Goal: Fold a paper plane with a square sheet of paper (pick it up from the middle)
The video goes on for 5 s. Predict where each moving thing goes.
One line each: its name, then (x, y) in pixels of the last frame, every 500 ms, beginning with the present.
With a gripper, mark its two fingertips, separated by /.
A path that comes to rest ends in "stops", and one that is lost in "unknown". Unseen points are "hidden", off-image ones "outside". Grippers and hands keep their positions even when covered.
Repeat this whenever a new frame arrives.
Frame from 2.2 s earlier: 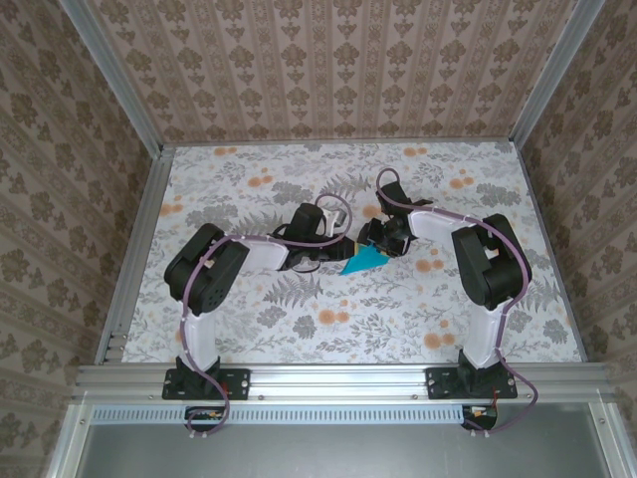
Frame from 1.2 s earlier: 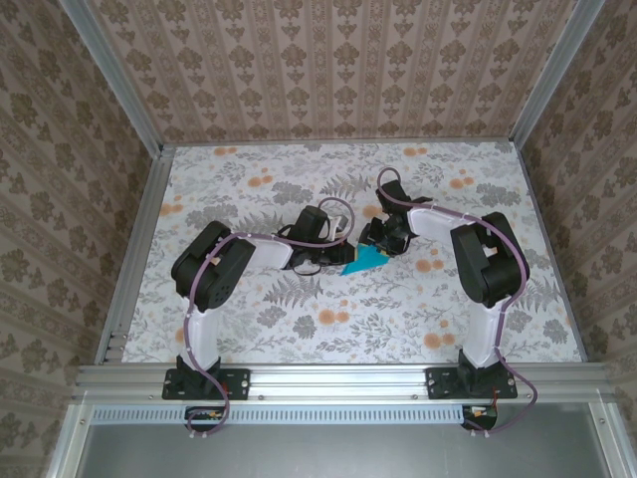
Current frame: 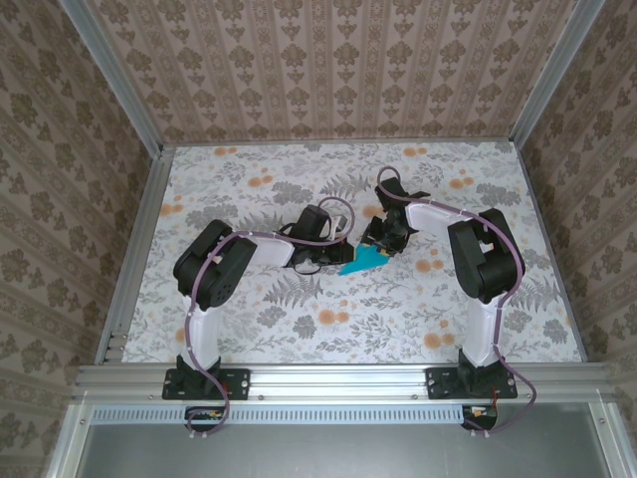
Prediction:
robot's right gripper: (367, 248)/(379, 254) (367, 248)/(379, 255) (368, 248)/(379, 254) (368, 249)/(379, 255) (367, 248)/(379, 255) (367, 248)/(379, 254) (365, 240)/(376, 247) (360, 239)/(364, 241) (361, 244)/(365, 246) stops

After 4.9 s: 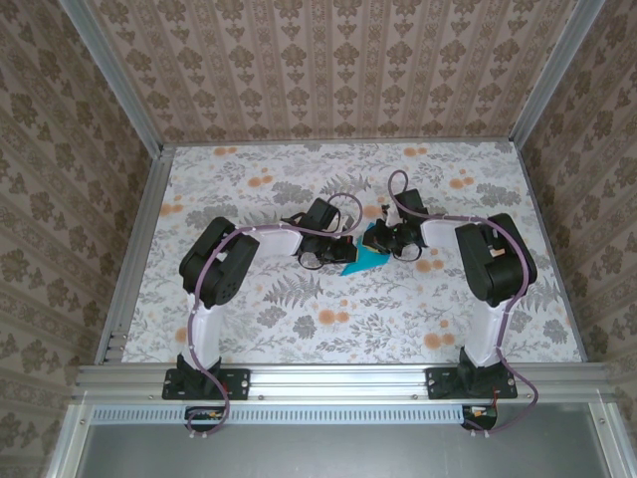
robot's right gripper: (362, 244)/(364, 245) (366, 246)/(368, 247) (383, 236)/(385, 237) (393, 226)/(396, 228) (373, 226)/(375, 227) (375, 242)/(376, 242) (395, 226)/(396, 227) (374, 229)/(376, 230) (364, 252)/(365, 252) stops

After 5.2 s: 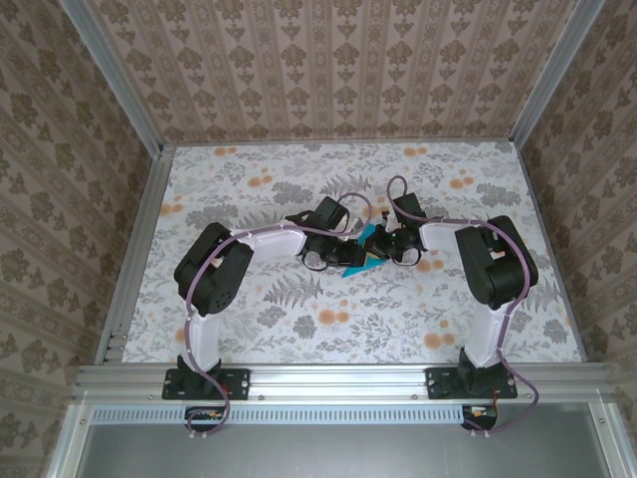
robot's left gripper: (358, 264)/(363, 264) (355, 267)/(360, 267) (352, 267)/(355, 267) (351, 266)/(354, 267) (351, 268)/(352, 268) (350, 267)/(353, 267) (346, 273)/(349, 273) (343, 271)/(346, 272) (343, 273)/(346, 273) (342, 273)/(344, 273) (330, 278)/(332, 278)

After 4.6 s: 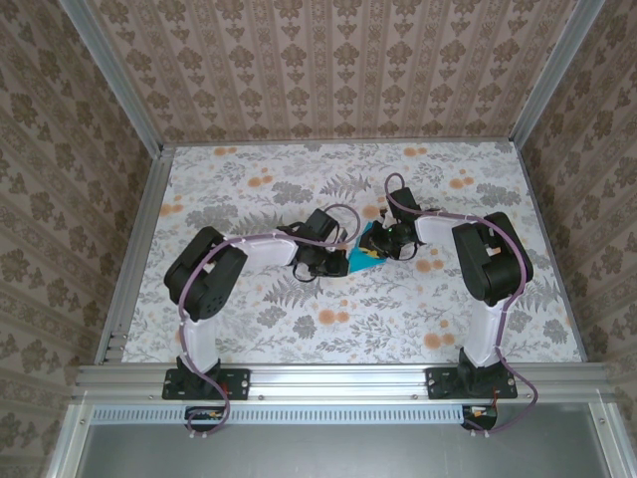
robot's left gripper: (341, 273)/(344, 273) (331, 275)/(333, 275) (346, 267)/(347, 267) (344, 267)/(344, 267) (344, 267)/(344, 267) (344, 267)/(344, 267) (344, 267)/(344, 267) (342, 266)/(344, 266) (346, 260)/(347, 260) (342, 266)/(343, 266) (344, 265)/(345, 265)
robot's right gripper: (362, 250)/(366, 253) (361, 250)/(366, 253) (361, 249)/(366, 253) (361, 246)/(366, 250) (358, 254)/(360, 255) (353, 261)/(354, 262) (350, 257)/(352, 257) stops

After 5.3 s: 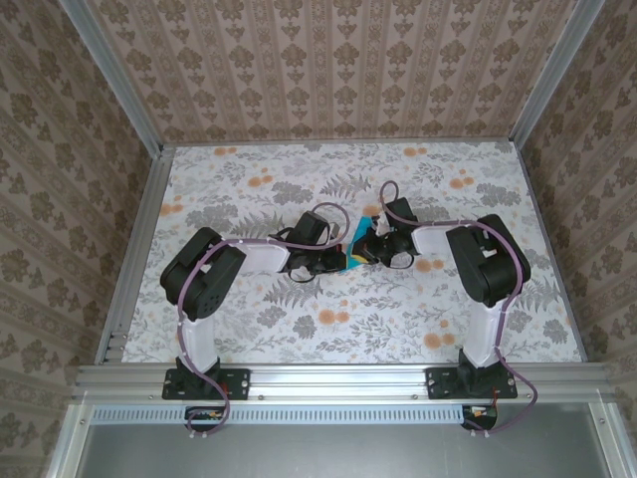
robot's right gripper: (352, 254)/(353, 256) (370, 234)/(371, 235) (354, 253)/(356, 255) (351, 260)/(352, 261) (351, 259)/(353, 260) (359, 244)/(361, 245) (353, 253)/(355, 254) stops

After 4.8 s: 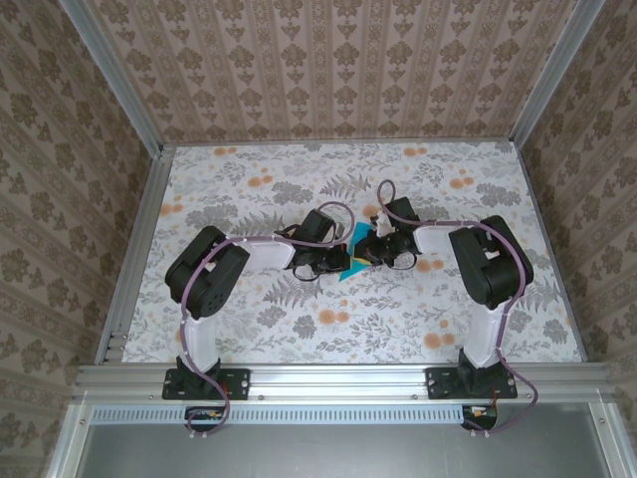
blue folded paper: (359, 249) (361, 249) (362, 249) (360, 249) (357, 251) (356, 244) (345, 214) (337, 196) (336, 198) stops
robot's left gripper: (348, 267)/(348, 267) (347, 268)/(347, 268) (347, 269)/(347, 269) (340, 257)/(350, 256) (323, 252)/(336, 248) (311, 249)/(325, 243) (289, 238)/(307, 224) (315, 224)/(326, 214) (325, 215)/(330, 210) stops
robot's right gripper: (353, 257)/(355, 258) (358, 247)/(360, 248) (370, 226)/(374, 228) (373, 226)/(382, 234) (354, 240)/(364, 248) (350, 242)/(353, 245) (341, 210)/(341, 211) (335, 192)/(335, 193) (334, 194)/(335, 196) (335, 197)/(335, 199) (337, 195)/(338, 202)

